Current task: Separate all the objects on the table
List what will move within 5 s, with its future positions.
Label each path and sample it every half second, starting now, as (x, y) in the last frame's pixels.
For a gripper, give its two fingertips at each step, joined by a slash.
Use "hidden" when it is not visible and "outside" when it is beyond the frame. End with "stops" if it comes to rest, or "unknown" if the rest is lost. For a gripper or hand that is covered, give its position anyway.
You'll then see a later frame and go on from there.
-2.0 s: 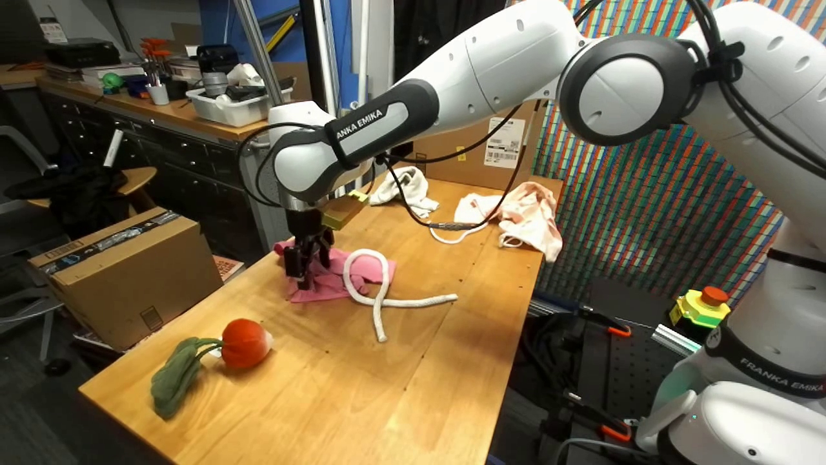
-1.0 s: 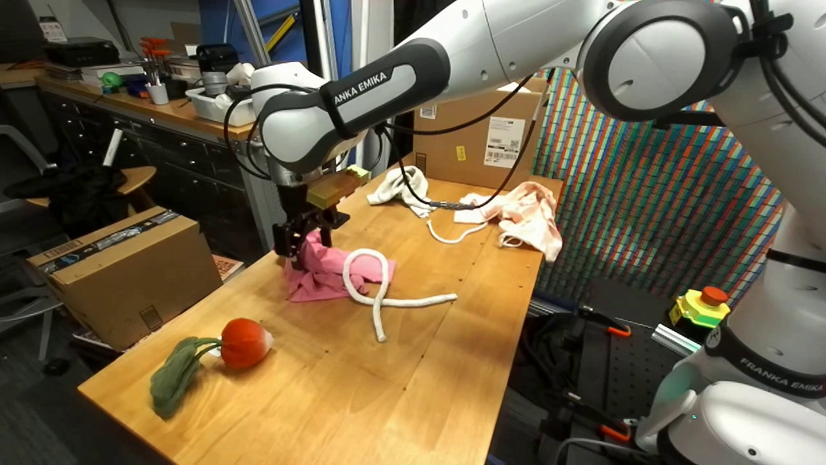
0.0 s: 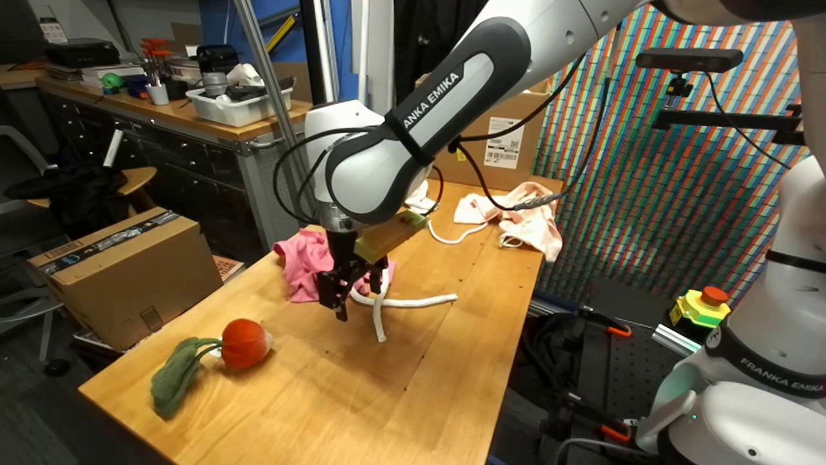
gripper: (376, 291)/(346, 317) (408, 302)/(380, 329) (414, 312)/(386, 339) (410, 303)/(382, 330) (399, 287)/(370, 311) (388, 289)/(359, 313) (393, 296)/(365, 321) (388, 299)/(365, 319) (380, 305)/(372, 312) (380, 306)/(376, 309) (391, 285)/(387, 289)

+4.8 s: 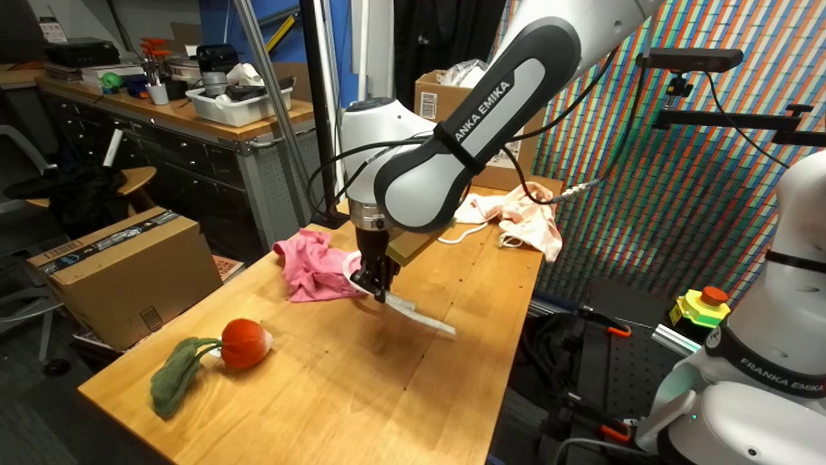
thick white rope: (386, 292) (394, 281) (376, 297) (354, 362) (353, 418) (369, 432) (373, 439) stops
gripper: (385, 295)/(381, 299) (395, 276)/(392, 280) (384, 294)/(383, 299) (376, 354)/(378, 360) (378, 409)/(383, 415) (393, 419)/(398, 423) (387, 387)/(409, 408) (382, 333)/(402, 367) (399, 294)/(398, 325) (429, 261)/(417, 287) (465, 220)/(444, 240)

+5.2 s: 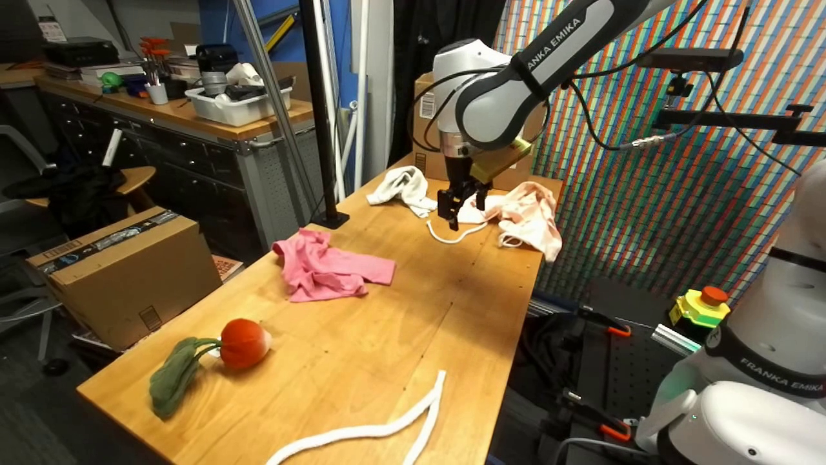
gripper: (480, 208)/(456, 228) (511, 193)/(482, 211) (530, 189)/(499, 205) (541, 185)/(511, 198) (561, 194)/(532, 207) (552, 193)/(524, 205) (524, 190)/(509, 196) (518, 200)/(518, 200) (520, 201)/(517, 203) (531, 197)/(511, 206) (535, 192)/(508, 204)

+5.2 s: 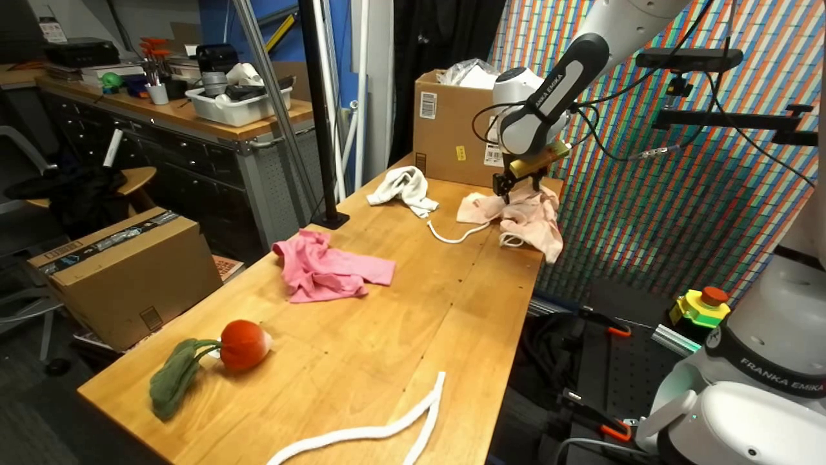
peach printed shirt: (520, 217) (520, 217) (520, 217) (520, 217) (520, 217) (520, 220) (520, 220) (520, 220) (511, 216) (494, 202) (493, 185)
gripper: (535, 188)/(508, 201) (530, 178)/(505, 192) (537, 177)/(511, 193) (544, 180)/(518, 195) (540, 204)/(514, 216) (528, 219)/(503, 231) (530, 220)/(505, 231) (524, 228)/(513, 232) (508, 218)/(505, 219) (488, 185)/(485, 185) (496, 159)/(493, 159)

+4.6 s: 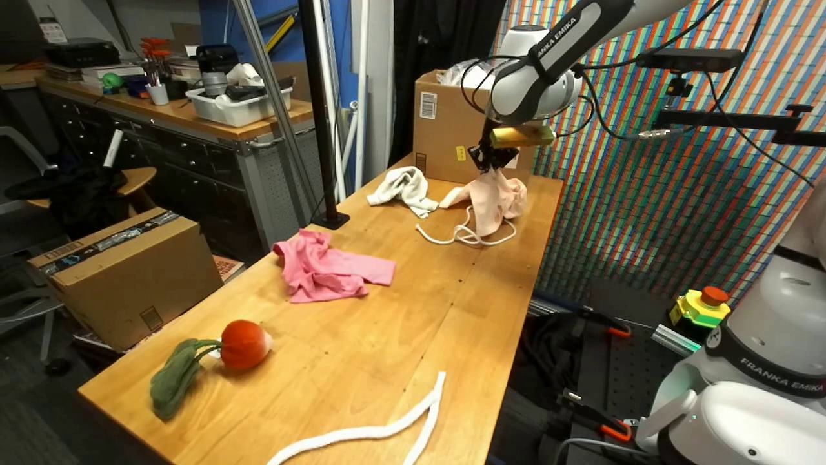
peach printed shirt: (490, 199) (494, 182) (489, 161) (472, 142) (465, 128) (461, 114) (441, 121) (426, 137) (436, 150) (445, 163) (453, 182)
gripper: (487, 178)/(484, 179) (499, 154)/(495, 154) (496, 119)/(492, 118) (479, 88)/(475, 88) (467, 60)/(463, 60) (468, 15)/(463, 14) outside (437, 23)/(433, 22) (451, 34)/(447, 33) (458, 58)/(456, 58) (471, 91)/(469, 91)

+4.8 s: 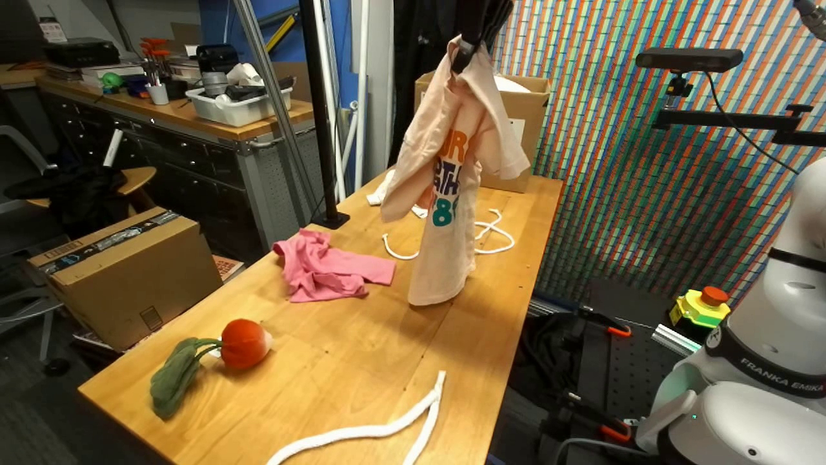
peach printed shirt: (450, 171) (458, 200) (465, 230) (468, 255) (464, 270) (459, 286) (457, 297) (458, 300) stops
gripper: (462, 72)/(459, 72) (484, 121)/(482, 122) (489, 157)/(487, 158) (468, 195)/(466, 197) (452, 227)/(450, 229) (453, 260)/(452, 263) (457, 286)/(455, 288) (460, 293)/(459, 296) (453, 311)/(451, 313) (450, 321)/(446, 326) (468, 280)/(459, 299)

